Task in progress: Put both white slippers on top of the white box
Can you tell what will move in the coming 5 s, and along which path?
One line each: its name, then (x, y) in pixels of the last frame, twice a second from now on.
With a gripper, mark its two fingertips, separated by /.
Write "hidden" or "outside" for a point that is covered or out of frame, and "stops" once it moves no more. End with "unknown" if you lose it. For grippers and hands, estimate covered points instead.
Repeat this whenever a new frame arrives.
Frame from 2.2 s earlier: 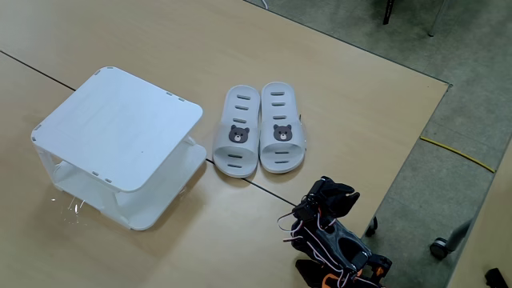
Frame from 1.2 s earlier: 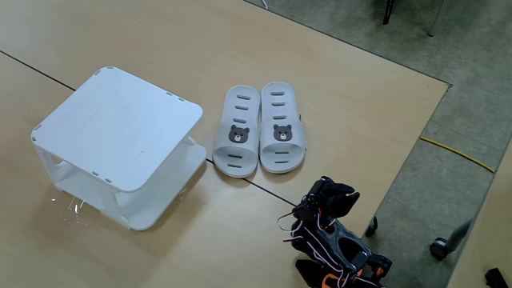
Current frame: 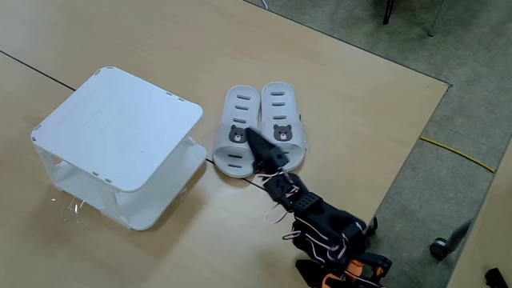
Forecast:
white slipper with bear face: (238, 131) (238, 131) (238, 131) (238, 131) (237, 127) (236, 123) (235, 115) (236, 91) (225, 76) (171, 100) (117, 124)
black robot gripper: (246, 128)/(247, 134) (239, 160)/(240, 168) (236, 159)/(236, 172) (236, 137)/(234, 157) (236, 127)/(234, 148) (236, 117)/(234, 139) (237, 104)/(234, 126) (239, 80)/(236, 99) (232, 65)/(229, 81) (181, 89)/(183, 104) (131, 113)/(136, 127)

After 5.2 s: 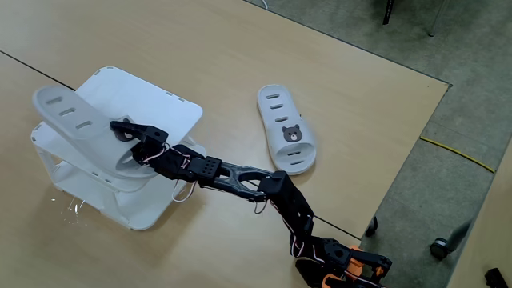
white slipper with bear face: (95, 134) (96, 139) (96, 145) (102, 147) (109, 148) (103, 151) (93, 153) (94, 153) stops
black robot gripper: (110, 123)/(118, 136) (109, 125)/(120, 145) (107, 126)/(122, 154) (113, 129)/(129, 159) (122, 133)/(138, 162) (113, 134)/(131, 162) (99, 134)/(120, 162) (104, 134)/(123, 162) (111, 136)/(126, 161) (126, 129)/(136, 152) (172, 117)/(172, 126)

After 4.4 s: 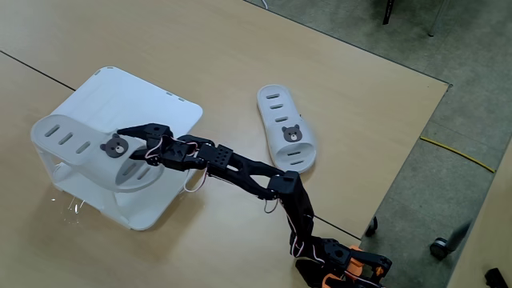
white slipper with bear face: (286, 130) (286, 130) (286, 130) (286, 130) (286, 130) (286, 130) (286, 130) (285, 129) (285, 126) (275, 95) (262, 56)
black robot gripper: (117, 131)/(129, 157) (163, 119)/(165, 131) (222, 114)/(220, 121) (256, 141)/(257, 150) (269, 152)/(270, 164) (283, 142)/(281, 157) (289, 132)/(284, 150) (289, 121)/(282, 136) (291, 114)/(285, 122) (277, 77)/(273, 85) (260, 39)/(261, 55)

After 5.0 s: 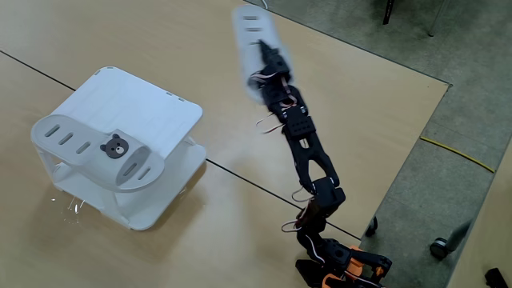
white slipper with bear face: (262, 56) (180, 91) (148, 96) (134, 98) (133, 103) (133, 109) (136, 109) stops
black robot gripper: (260, 39)/(261, 55) (182, 77)/(191, 90) (148, 82)/(158, 95) (133, 83)/(144, 96) (135, 89)/(148, 109) (138, 94)/(151, 122) (148, 95)/(158, 121) (158, 95)/(164, 120) (209, 116)/(216, 133) (259, 136)/(267, 147) (309, 157)/(319, 160)

